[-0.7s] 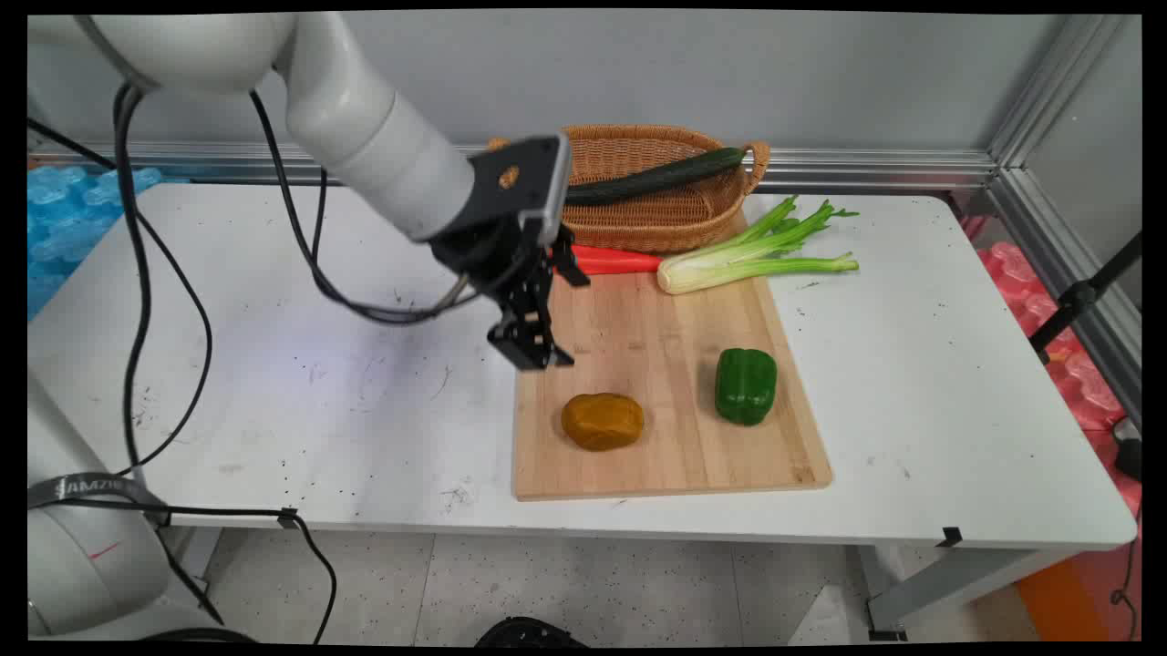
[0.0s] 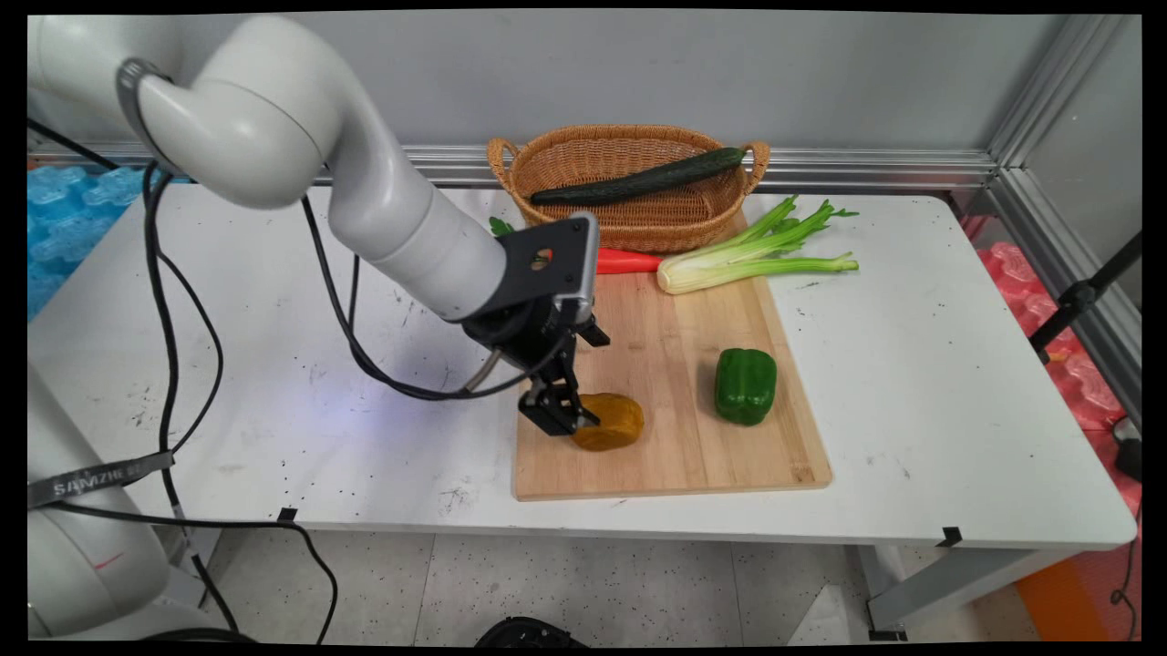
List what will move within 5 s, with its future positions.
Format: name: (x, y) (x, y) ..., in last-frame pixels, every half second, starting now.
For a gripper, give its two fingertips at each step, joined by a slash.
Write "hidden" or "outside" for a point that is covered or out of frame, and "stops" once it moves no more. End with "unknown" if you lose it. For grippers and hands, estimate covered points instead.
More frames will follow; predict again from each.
yellow-brown potato: (602, 421) (602, 421) (602, 421) (602, 421) (604, 421) (622, 363) (640, 305) (656, 247) (666, 190) (681, 165) (691, 169)
black gripper: (594, 423)/(605, 343) (601, 430)/(610, 359) (608, 438)/(614, 376) (615, 445)/(618, 392) (616, 443)/(620, 395) (635, 382)/(636, 337) (653, 322)/(653, 278) (669, 262)/(667, 220) (678, 202)/(676, 164) (693, 176)/(692, 140) (702, 180)/(701, 144)

